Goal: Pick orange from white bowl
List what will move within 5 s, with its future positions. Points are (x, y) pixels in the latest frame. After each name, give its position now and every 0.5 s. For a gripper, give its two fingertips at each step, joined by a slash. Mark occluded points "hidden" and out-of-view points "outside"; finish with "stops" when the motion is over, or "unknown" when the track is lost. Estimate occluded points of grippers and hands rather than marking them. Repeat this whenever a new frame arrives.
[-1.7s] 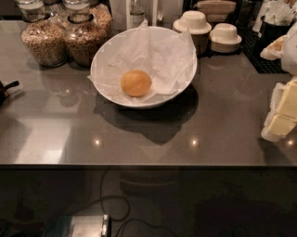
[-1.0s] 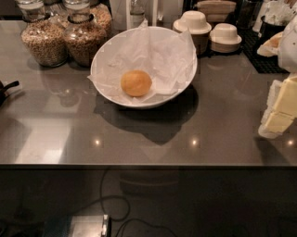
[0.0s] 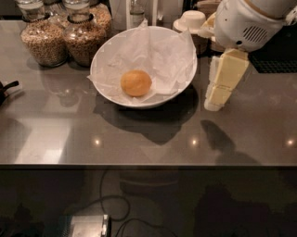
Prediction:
robot gripper: (211, 108)/(200, 33) (200, 102)/(190, 32) (187, 98)/(180, 31) (166, 86)/(161, 28) (153, 78)/(150, 28) (150, 81)/(148, 33) (146, 85)/(146, 40) (142, 90)/(143, 47) (139, 94)/(141, 53) (138, 97)/(141, 58) (138, 98)/(143, 64)

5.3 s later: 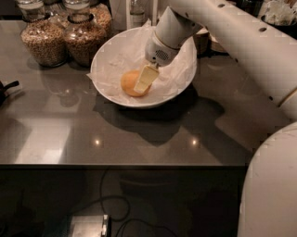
orange: (136, 83) (134, 84) (134, 83) (135, 84) (135, 84) (139, 81) (144, 69) (157, 55) (170, 40) (183, 47) (184, 59)
robot gripper: (138, 91)/(143, 65) (136, 89)/(139, 64) (132, 93)/(135, 66) (132, 96)/(136, 69) (133, 98)/(136, 72) (136, 94)/(140, 67) (141, 86)/(145, 56) (154, 78)/(152, 36) (167, 69)/(159, 16) (184, 82)/(162, 22) (186, 95)/(161, 36)

